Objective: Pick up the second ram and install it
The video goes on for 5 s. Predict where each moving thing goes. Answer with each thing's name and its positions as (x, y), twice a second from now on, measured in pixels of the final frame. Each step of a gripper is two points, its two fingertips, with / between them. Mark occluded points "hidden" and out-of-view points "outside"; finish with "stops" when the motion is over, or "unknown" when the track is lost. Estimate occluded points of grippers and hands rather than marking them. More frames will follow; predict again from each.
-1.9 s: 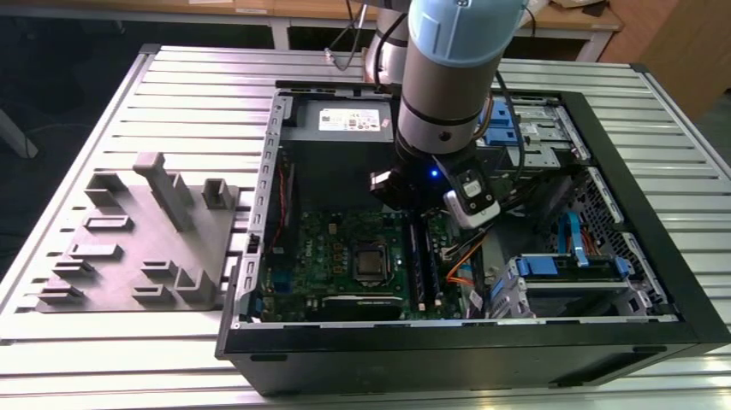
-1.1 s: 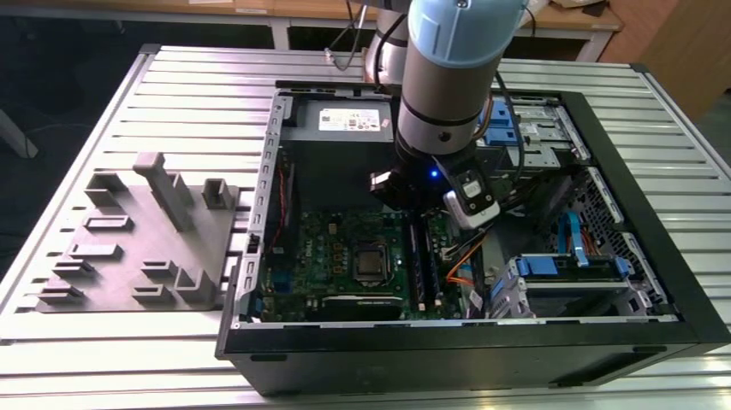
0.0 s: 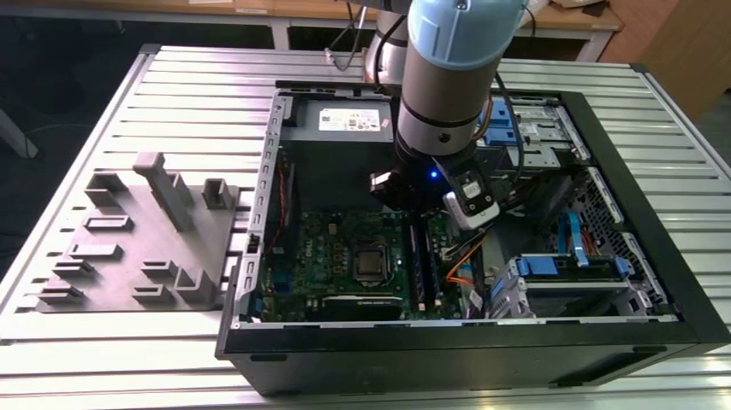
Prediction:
gripper: (417, 225)/(417, 225) (417, 226)/(417, 226) (417, 226)/(417, 226) (418, 223)/(418, 223) (419, 218)/(419, 218) (420, 215)/(420, 215) (420, 218)/(420, 218) (421, 224)/(421, 224) (422, 230)/(422, 230) (423, 237)/(423, 237) (424, 244)/(424, 244)

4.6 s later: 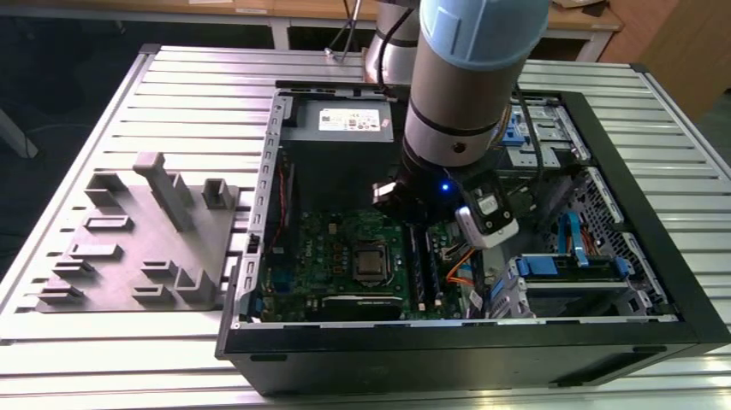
gripper: (423, 238)/(423, 238) (424, 245)/(424, 245) (426, 252)/(426, 252) (426, 256)/(426, 256) (427, 259)/(427, 259) (428, 264)/(428, 264) (428, 270)/(428, 270) (428, 272)/(428, 272) (429, 276)/(429, 276) (429, 278)/(429, 278) (429, 281)/(429, 281)

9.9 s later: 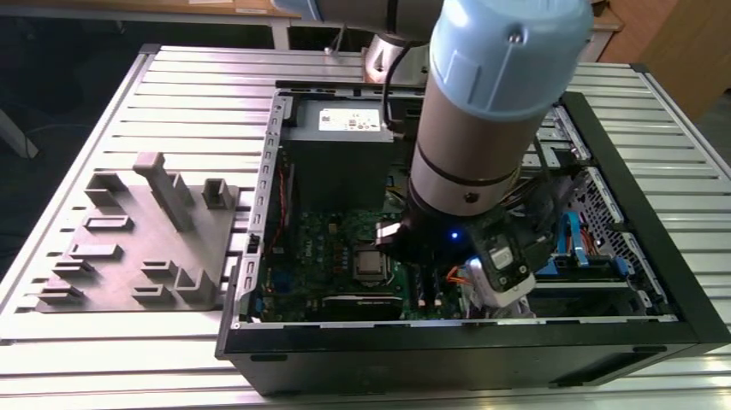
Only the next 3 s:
gripper: (430, 278)/(430, 278) (431, 276)/(431, 276) (430, 272)/(430, 272) (428, 263)/(428, 263) (426, 254)/(426, 254) stops

